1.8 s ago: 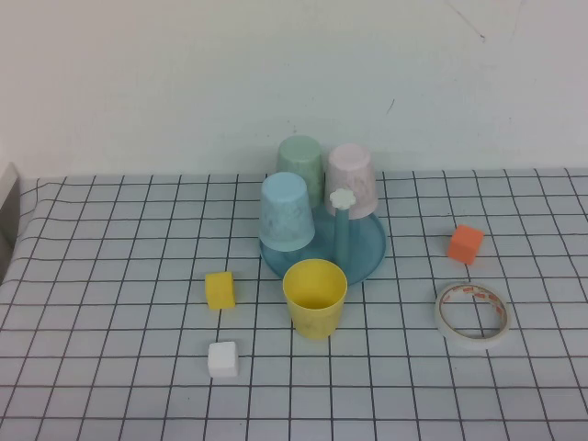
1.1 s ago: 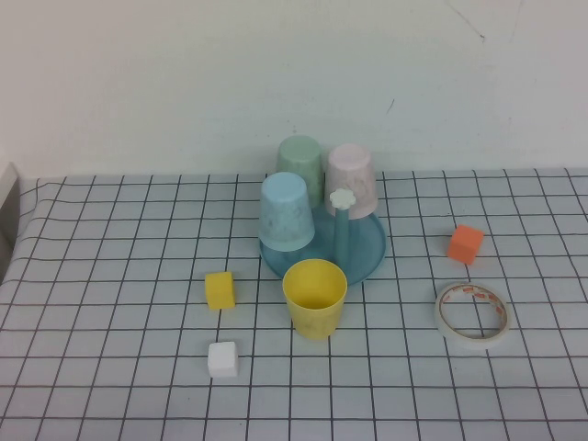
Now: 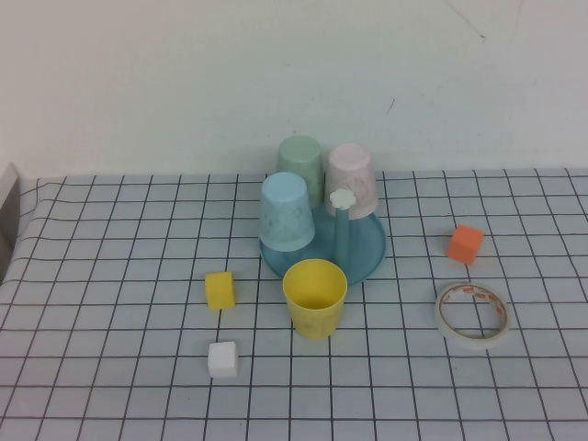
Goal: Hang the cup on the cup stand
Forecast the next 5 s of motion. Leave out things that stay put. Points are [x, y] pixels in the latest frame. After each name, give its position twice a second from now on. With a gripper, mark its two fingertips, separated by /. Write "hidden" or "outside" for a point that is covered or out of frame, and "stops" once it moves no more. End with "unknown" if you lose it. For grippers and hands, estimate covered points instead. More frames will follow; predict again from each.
robot's left gripper: outside outside outside [29, 333]/[29, 333] [39, 340]/[39, 340] [43, 346]/[43, 346] [47, 356]/[47, 356] [45, 359]/[45, 359] [45, 358]/[45, 358] [47, 353]/[47, 353] [48, 351]/[48, 351]
robot's right gripper: outside outside outside outside outside [473, 310]/[473, 310] [396, 390]/[396, 390] [390, 405]/[390, 405] [381, 398]/[381, 398] [389, 259]/[389, 259] [328, 285]/[365, 277]

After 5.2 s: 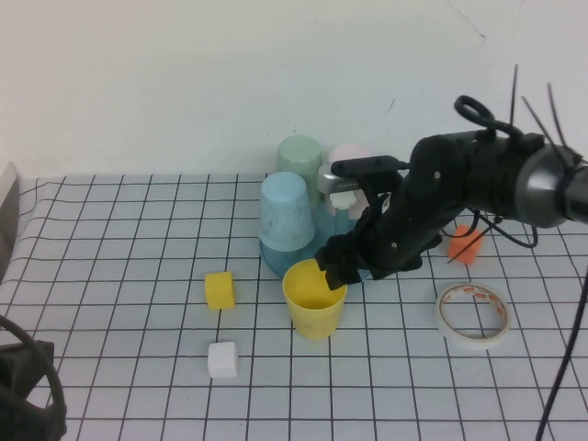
yellow cup: [315, 298] [321, 298] [320, 278] [303, 227] [311, 199] [309, 172] [302, 174] [281, 200] [261, 238] [247, 239] [259, 263]
robot's left gripper: [49, 352]/[49, 352] [50, 353]/[50, 353] [28, 282]/[28, 282] outside [140, 271]/[140, 271] [144, 251]/[144, 251] [185, 278]/[188, 279] [166, 285]/[206, 250] [195, 260]/[210, 196] [195, 256]/[208, 189] [232, 274]/[255, 217]
robot's right gripper: [331, 283]/[368, 275] [342, 299]/[369, 294] [337, 270]/[338, 270] [312, 199]/[314, 198] [364, 231]/[365, 231] [338, 168]/[339, 168] [328, 174]/[329, 174] [307, 191]/[308, 191] [290, 214]/[291, 213] [278, 199]/[279, 197] [276, 219]/[277, 217]

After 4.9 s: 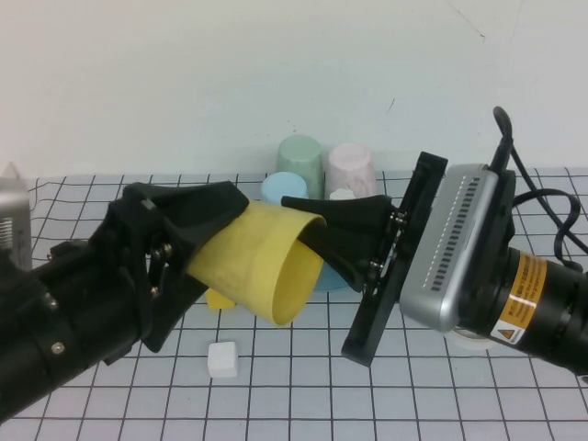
yellow cup: [256, 260] [271, 275] [274, 291] [277, 266] [281, 251] [252, 234] [194, 191] [144, 160] [125, 154] [111, 151] [92, 149]
robot's left gripper: [228, 272]/[248, 211] [235, 277]/[262, 225] [239, 277]/[271, 234] [234, 227]/[271, 195] [226, 217]/[267, 189] [200, 203]/[243, 178] [134, 156]/[184, 134] [89, 109]/[154, 106] [71, 106]/[140, 107] [64, 100]/[139, 112] [38, 97]/[117, 115]
robot's right gripper: [275, 215]/[276, 213] [277, 230]/[279, 226] [261, 267]/[279, 218] [265, 268]/[286, 214] [273, 241]/[298, 192] [273, 249]/[298, 200] [280, 274]/[305, 235] [333, 388]/[333, 387] [559, 136]/[561, 135] outside outside

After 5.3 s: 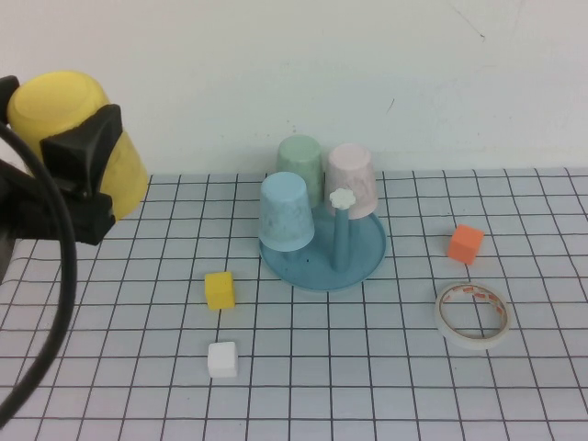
yellow cup: [80, 147] [106, 132] [191, 169] [270, 169] [334, 129] [345, 158] [351, 180] [349, 188] [348, 197] [346, 206] [345, 215]
robot's left gripper: [32, 95]/[113, 115] [31, 67]/[117, 106] [181, 153]/[242, 163] [250, 135]/[305, 141] [312, 92]/[364, 104] [345, 116]/[391, 132] [348, 154]/[390, 171] [339, 150]/[382, 163] [337, 166]/[380, 180] [331, 191]/[372, 204] [337, 178]/[378, 193]

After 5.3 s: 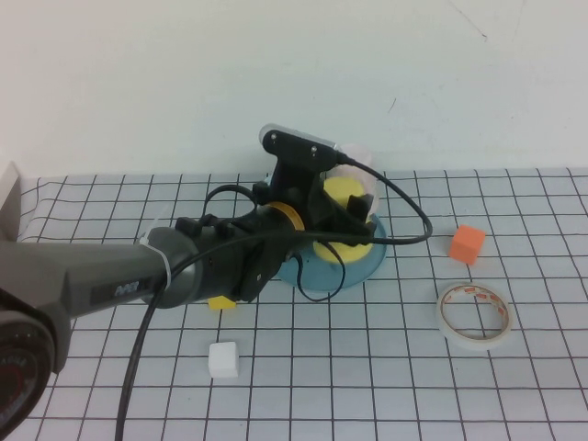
robot's left gripper: [331, 192]/[376, 205] [334, 197]/[382, 218] [333, 109]/[336, 110] outside outside outside outside outside outside outside outside

